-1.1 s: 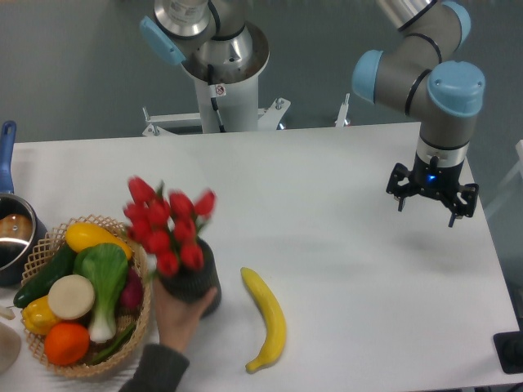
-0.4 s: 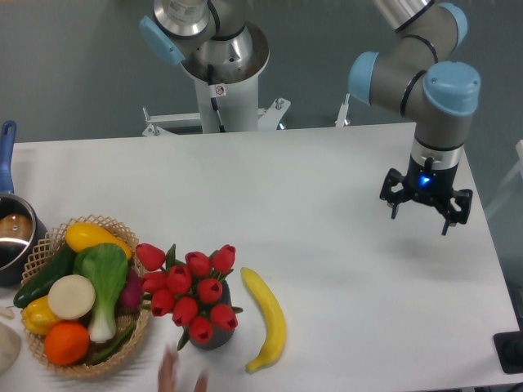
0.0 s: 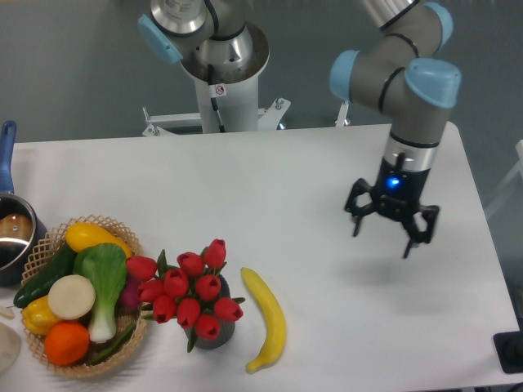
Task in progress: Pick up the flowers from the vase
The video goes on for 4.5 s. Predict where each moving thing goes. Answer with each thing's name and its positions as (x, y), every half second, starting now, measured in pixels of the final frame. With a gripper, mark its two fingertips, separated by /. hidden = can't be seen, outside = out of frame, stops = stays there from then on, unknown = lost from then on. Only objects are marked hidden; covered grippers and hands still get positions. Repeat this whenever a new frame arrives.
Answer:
red tulip bouquet: (186, 292) (186, 292) (186, 292) (183, 291) (184, 284) (194, 273) (197, 253) (252, 232) (355, 226) (400, 236)
gripper: (406, 254)/(359, 234) (310, 282)/(269, 250) (242, 289)/(207, 249) (211, 314)/(181, 270) (186, 296)/(186, 296) (203, 285)/(203, 285) (190, 257)/(190, 257) (222, 246)/(222, 246) (367, 230)/(367, 230) (417, 251)/(417, 251)

